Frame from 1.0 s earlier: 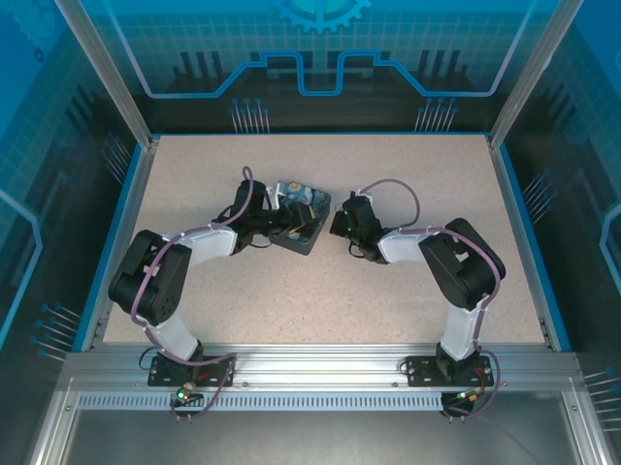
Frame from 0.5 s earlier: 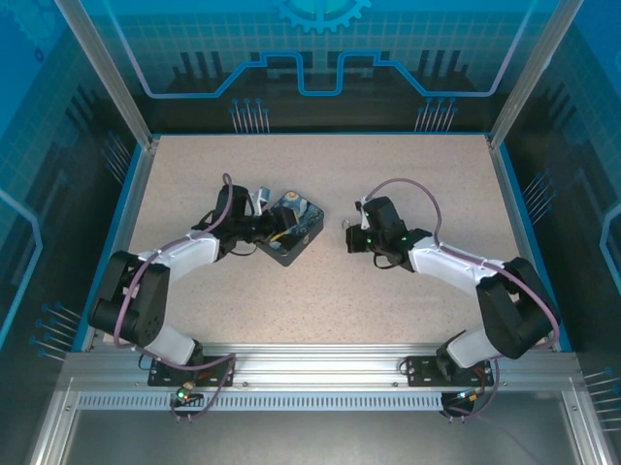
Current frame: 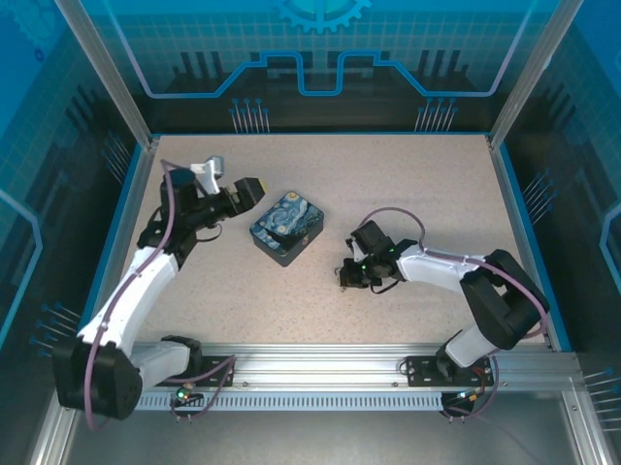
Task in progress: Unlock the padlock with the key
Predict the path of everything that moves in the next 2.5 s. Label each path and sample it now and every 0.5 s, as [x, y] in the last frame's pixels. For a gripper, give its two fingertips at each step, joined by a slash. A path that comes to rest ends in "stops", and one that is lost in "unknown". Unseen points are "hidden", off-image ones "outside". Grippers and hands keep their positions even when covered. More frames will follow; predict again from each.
robot's left gripper: [246, 195]/[265, 186] [220, 206]/[241, 195] [185, 214]/[212, 198] [183, 231]/[213, 220] [200, 220]/[231, 218] [203, 217]/[233, 216]
robot's right gripper: [343, 281]/[343, 281] [341, 275]/[353, 276] [389, 228]/[423, 231] [411, 231]/[445, 233] [405, 222]/[438, 220] [401, 219]/[434, 215]

